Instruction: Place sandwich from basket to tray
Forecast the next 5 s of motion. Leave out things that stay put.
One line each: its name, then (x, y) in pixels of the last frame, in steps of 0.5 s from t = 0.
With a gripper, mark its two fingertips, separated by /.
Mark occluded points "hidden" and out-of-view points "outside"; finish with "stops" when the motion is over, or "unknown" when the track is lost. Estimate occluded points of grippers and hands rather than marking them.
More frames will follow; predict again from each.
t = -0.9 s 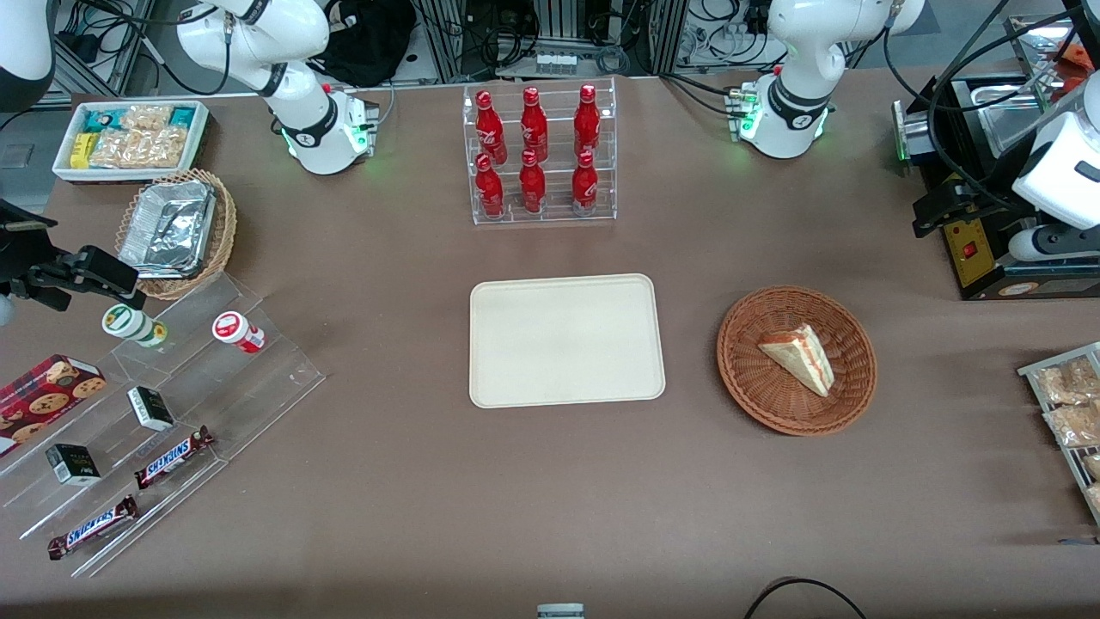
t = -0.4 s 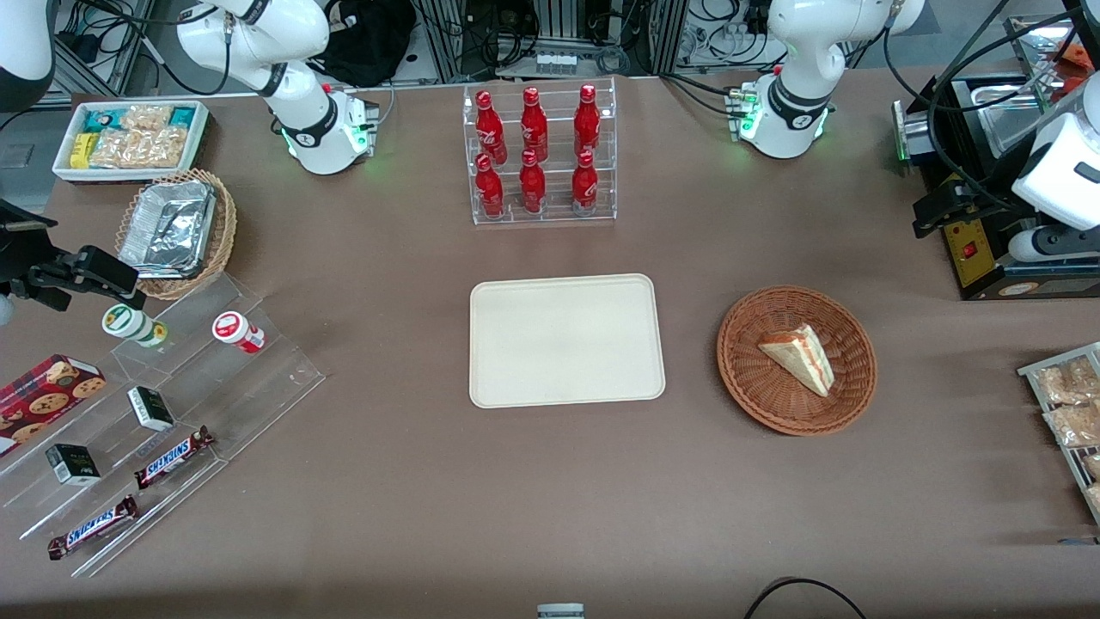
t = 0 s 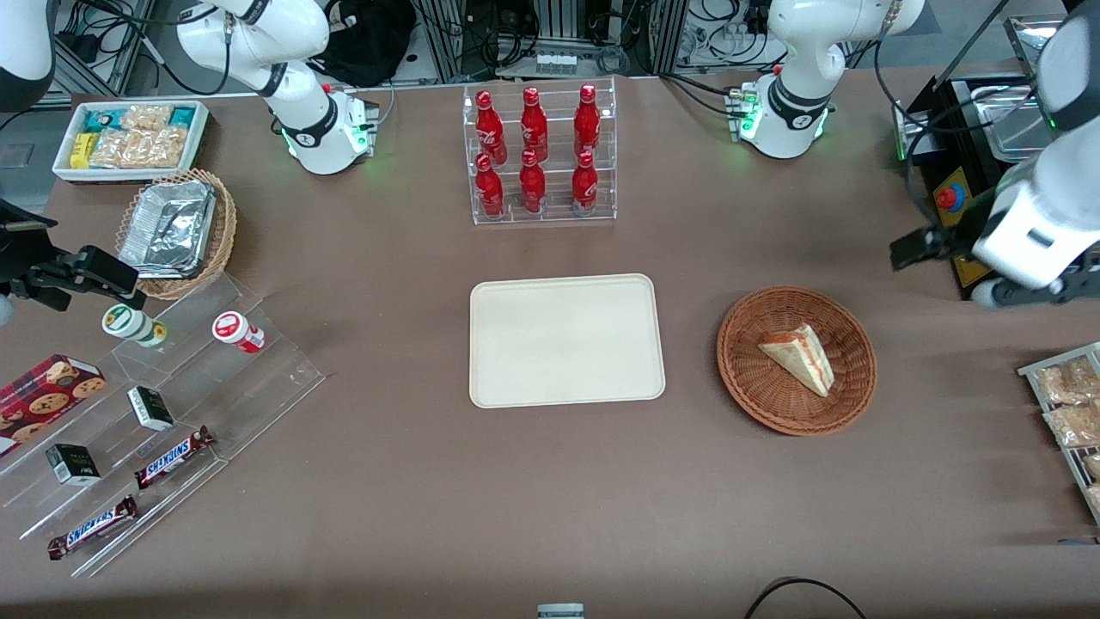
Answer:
wedge sandwich: (799, 358) (799, 358) (799, 358) (799, 358) (799, 358) (799, 358) (811, 362) (808, 361) (708, 349) (633, 345) (597, 348)
gripper: (895, 265)/(961, 256) (847, 324)/(895, 299) (820, 340)/(854, 305) (798, 349)/(830, 316) (787, 356)/(819, 324) (782, 356)/(811, 326) (799, 355)/(809, 344) (802, 345)/(812, 336) (691, 315)/(699, 311) (621, 312)/(629, 310) (590, 325)/(598, 324)

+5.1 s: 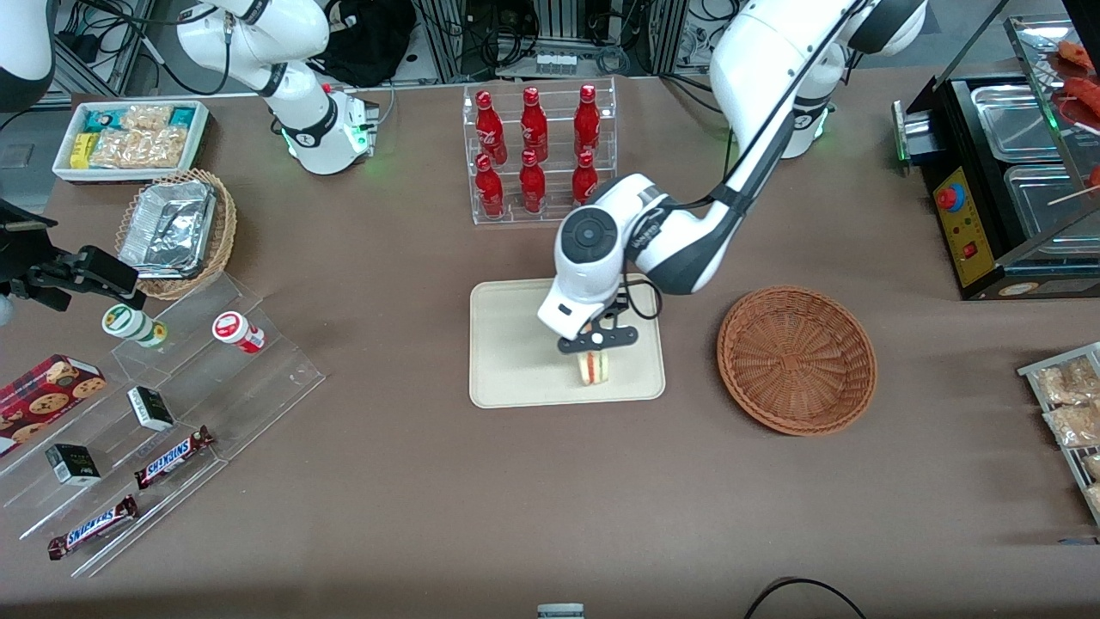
wedge sandwich: (591, 349) (574, 337) (562, 325) stops
gripper: (585, 323)/(592, 322) (570, 315)/(577, 314) (561, 303)/(568, 303) (557, 306)/(574, 305) (537, 312)/(585, 306) (602, 311)/(654, 289) (725, 272)/(779, 241) (850, 216)/(917, 192) (885, 214)/(954, 200) (940, 212)/(1010, 199) (961, 212)/(1034, 200)

